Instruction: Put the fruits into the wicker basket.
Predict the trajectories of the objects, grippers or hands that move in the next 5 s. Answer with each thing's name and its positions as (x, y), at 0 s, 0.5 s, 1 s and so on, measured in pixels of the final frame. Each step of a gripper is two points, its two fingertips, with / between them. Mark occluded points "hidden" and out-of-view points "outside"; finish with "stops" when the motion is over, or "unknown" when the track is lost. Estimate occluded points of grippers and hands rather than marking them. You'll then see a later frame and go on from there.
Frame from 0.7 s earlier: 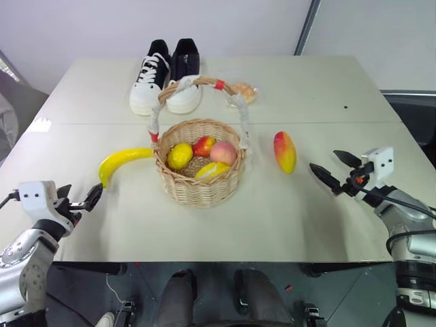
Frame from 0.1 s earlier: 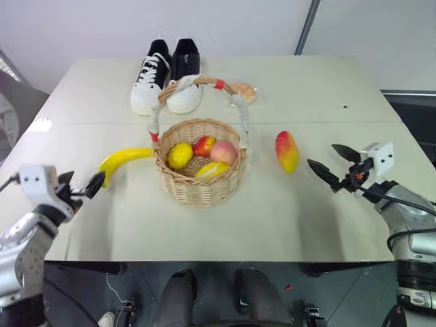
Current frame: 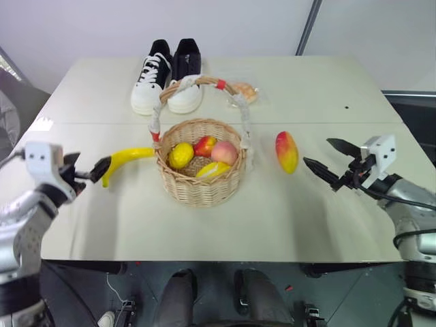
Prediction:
yellow banana: (122, 159) (122, 157) (123, 155) (123, 155) (123, 155) (123, 155) (140, 150) (178, 140) (194, 148) (194, 158) (194, 158)
left gripper: (111, 156)/(80, 153) (119, 158)/(96, 151) (127, 160)/(111, 149) (126, 162)/(111, 152) (125, 163)/(108, 155) (122, 163)/(107, 157) (133, 160)/(124, 154) (171, 152)/(158, 142) (194, 150)/(180, 137) (196, 156)/(182, 138) (191, 164)/(177, 143)
right gripper: (303, 157)/(326, 139) (274, 180)/(290, 149) (245, 203)/(254, 160) (238, 199)/(247, 156) (236, 191)/(244, 148) (234, 184)/(243, 141) (239, 177)/(250, 137) (248, 170)/(260, 133) (258, 159)/(276, 132) (267, 150)/(289, 134) (276, 147)/(296, 138)

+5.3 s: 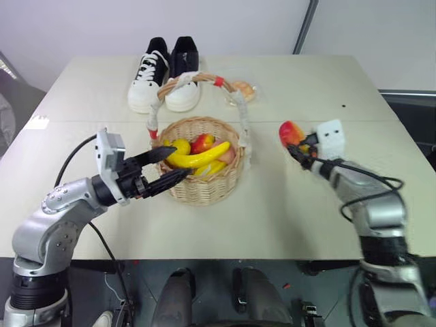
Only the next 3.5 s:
yellow banana: (194, 158) (188, 159) (187, 159) (186, 155) (203, 147) (286, 116) (319, 116) (316, 116)
red and yellow mango: (296, 140) (224, 143) (193, 151) (189, 164) (208, 158) (277, 124) (308, 122) (305, 122)
wicker basket: (200, 154) (194, 153) (193, 153) (189, 153) (202, 146) (281, 114) (312, 114) (309, 114)
left gripper: (191, 170)/(177, 148) (173, 171)/(158, 152) (183, 180)/(167, 161) (187, 178)/(172, 159) (188, 177)/(172, 156) (197, 171)/(181, 150) (188, 169)/(172, 152) (166, 167)/(146, 155)
right gripper: (286, 144)/(305, 136) (219, 153)/(236, 134) (201, 157)/(221, 127) (225, 134)/(249, 115) (237, 112)/(248, 110) (323, 93)/(334, 93) (341, 115)/(358, 111) (323, 138)/(345, 127)

